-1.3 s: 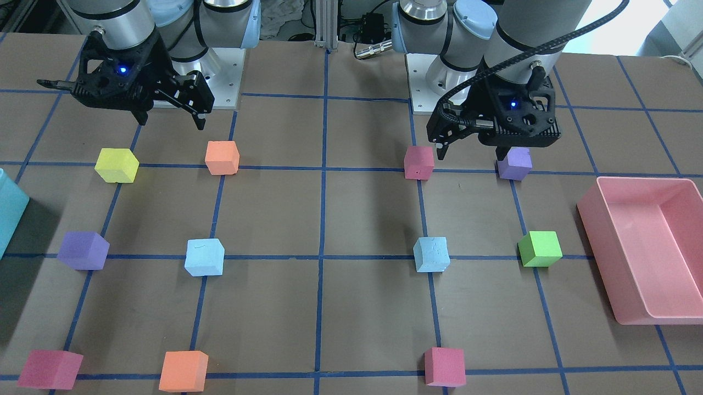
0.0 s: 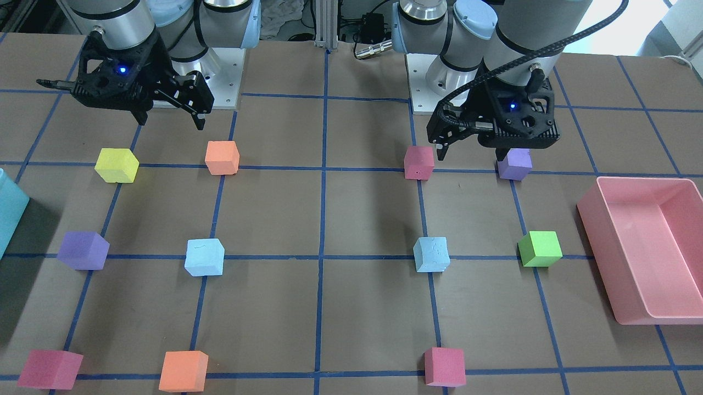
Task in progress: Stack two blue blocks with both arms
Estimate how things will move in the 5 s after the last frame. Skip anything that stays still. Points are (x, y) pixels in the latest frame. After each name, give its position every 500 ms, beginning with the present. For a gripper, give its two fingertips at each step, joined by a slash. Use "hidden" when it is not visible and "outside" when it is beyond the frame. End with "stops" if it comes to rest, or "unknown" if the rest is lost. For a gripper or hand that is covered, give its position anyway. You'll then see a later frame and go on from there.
light blue block: (204, 257) (204, 257) (204, 257) (204, 257) (204, 257) (204, 257) (224, 245) (266, 220) (305, 198) (316, 197) (320, 196)
light blue block: (432, 255) (432, 255) (432, 255) (432, 255) (432, 255) (432, 255) (432, 254) (432, 254) (432, 252) (433, 242) (428, 229)
robot's left gripper: (494, 159)/(441, 158) (476, 196)/(429, 196) (454, 230)/(414, 230) (449, 245)/(411, 246) (447, 253)/(410, 253) (439, 257)/(416, 257) (442, 257)/(419, 257) (443, 257)/(420, 256) (444, 255)/(421, 254) (445, 245)/(421, 244) (444, 229)/(420, 228)
robot's right gripper: (201, 127)/(148, 122) (202, 158)/(151, 153) (211, 235)/(164, 231) (220, 251)/(176, 250) (222, 256)/(179, 257) (226, 260)/(186, 263) (222, 259)/(196, 260) (282, 223)/(256, 223) (317, 202)/(294, 200) (329, 199)/(306, 198) (333, 198)/(311, 197)

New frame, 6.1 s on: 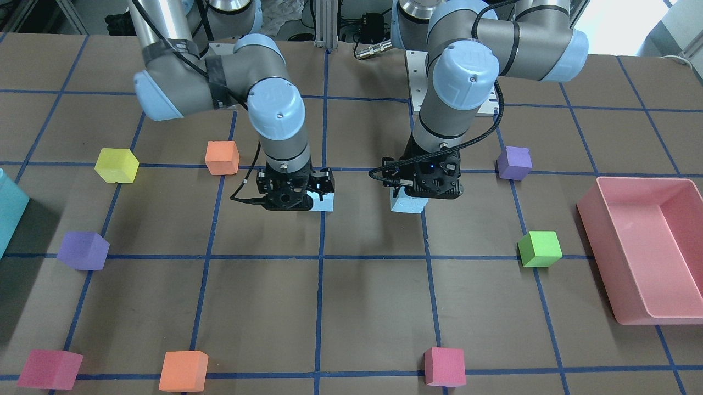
light blue block: (410, 196) (379, 190) (349, 184) (321, 178) stops
robot's left gripper: (422, 197)/(397, 195) (388, 188)/(364, 187) (348, 185)/(324, 184) (332, 184)/(309, 183) (330, 183)/(307, 182) (331, 183)/(309, 183) (332, 184)/(310, 184) (338, 185)/(308, 186) (341, 181)/(301, 182) (366, 165)/(322, 165) (452, 153)/(402, 150)
robot's right gripper: (321, 196)/(281, 197) (265, 178)/(220, 178) (233, 162)/(184, 161) (222, 153)/(170, 152) (213, 144)/(159, 143) (203, 140)/(148, 139) (194, 139)/(138, 138) (193, 131)/(138, 129) (197, 125)/(143, 123) stops

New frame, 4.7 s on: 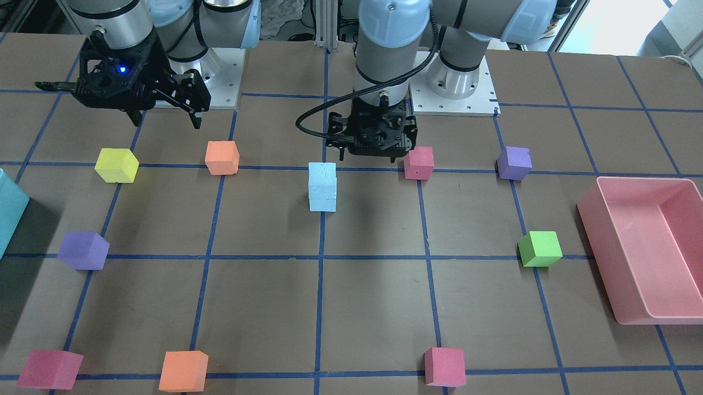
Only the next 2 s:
robot's left gripper: (391, 160)/(345, 158) (476, 150)/(424, 147) (503, 151)/(447, 150) (511, 152)/(454, 152) (513, 152)/(456, 152)

